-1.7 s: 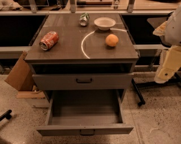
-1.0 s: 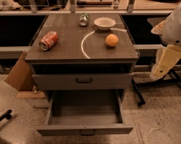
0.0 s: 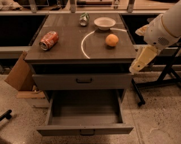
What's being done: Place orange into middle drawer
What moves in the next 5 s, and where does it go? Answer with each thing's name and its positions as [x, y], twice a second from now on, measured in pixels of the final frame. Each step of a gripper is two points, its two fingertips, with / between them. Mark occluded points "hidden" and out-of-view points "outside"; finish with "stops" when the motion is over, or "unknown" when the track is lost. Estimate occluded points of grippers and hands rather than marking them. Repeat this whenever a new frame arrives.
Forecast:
robot gripper with yellow fingers: [132, 71]/[136, 32] [125, 64]/[132, 31] [120, 60]/[129, 31] [117, 58]/[127, 31] [117, 57]/[127, 30] [115, 52]/[126, 28] [112, 51]/[124, 29] [108, 50]/[123, 30] [107, 49]/[121, 32] [106, 46]/[116, 34] [106, 43]/[112, 34]

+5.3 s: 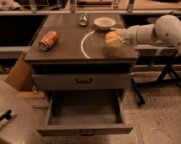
orange: [112, 38] [111, 40] [111, 44] [112, 51] [114, 62] [113, 70] [111, 80] [109, 91] [106, 101] [104, 105] [103, 105]
robot gripper with yellow fingers: [106, 42]/[112, 33] [106, 46]/[110, 34] [106, 50]/[110, 37] [108, 57]/[110, 44] [109, 69]/[111, 54] [108, 78]/[110, 63] [107, 87]/[108, 73] [105, 98]/[106, 84] [102, 107]/[105, 94] [100, 111]/[103, 99] [99, 110]/[102, 99]

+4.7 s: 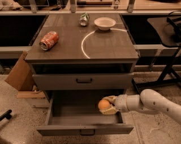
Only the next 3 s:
orange: [104, 105] [103, 105] [101, 105] [99, 104] [97, 104] stops
robot gripper with yellow fingers: [100, 111]/[103, 99] [99, 110]/[102, 99] [97, 109]/[100, 99] [95, 109]/[99, 99] [94, 109]/[98, 99] [94, 109]/[99, 97] [95, 114]/[104, 93]

